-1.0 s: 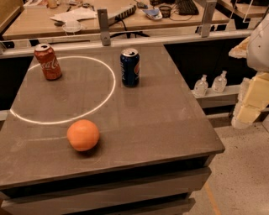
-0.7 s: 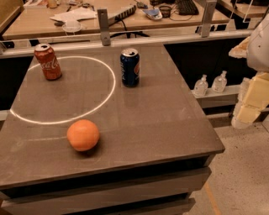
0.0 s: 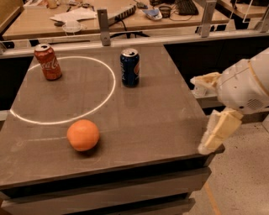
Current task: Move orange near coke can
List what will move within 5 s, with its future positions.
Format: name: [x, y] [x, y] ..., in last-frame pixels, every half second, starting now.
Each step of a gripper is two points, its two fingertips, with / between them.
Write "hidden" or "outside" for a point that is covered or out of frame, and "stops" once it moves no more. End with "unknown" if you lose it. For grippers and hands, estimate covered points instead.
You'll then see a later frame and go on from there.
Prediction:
orange: [83, 135] [83, 135] [83, 135] [83, 135] [83, 135] [80, 134] [72, 131] [67, 113] [69, 81] [66, 80] [60, 82]
robot gripper with yellow fingers: [202, 151]/[192, 81] [179, 153]/[169, 85] [181, 154]/[170, 85] [137, 168]/[133, 99] [106, 164]/[107, 105] [84, 152]/[87, 109] [71, 143]/[71, 114] [63, 123]/[66, 97] [62, 92]/[72, 67] [58, 89]/[71, 67] [52, 90]/[65, 70]

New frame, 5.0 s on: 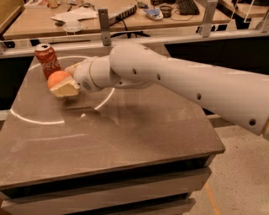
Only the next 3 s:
orange: [60, 82] [58, 78] [58, 74] [66, 76] [66, 81] [73, 82] [72, 81]
robot gripper with yellow fingers: [52, 90]/[65, 70] [49, 86]/[63, 66] [50, 82]/[63, 63] [50, 94]/[71, 58] [53, 98]/[75, 52] [65, 93]/[88, 35] [88, 88]/[115, 16]

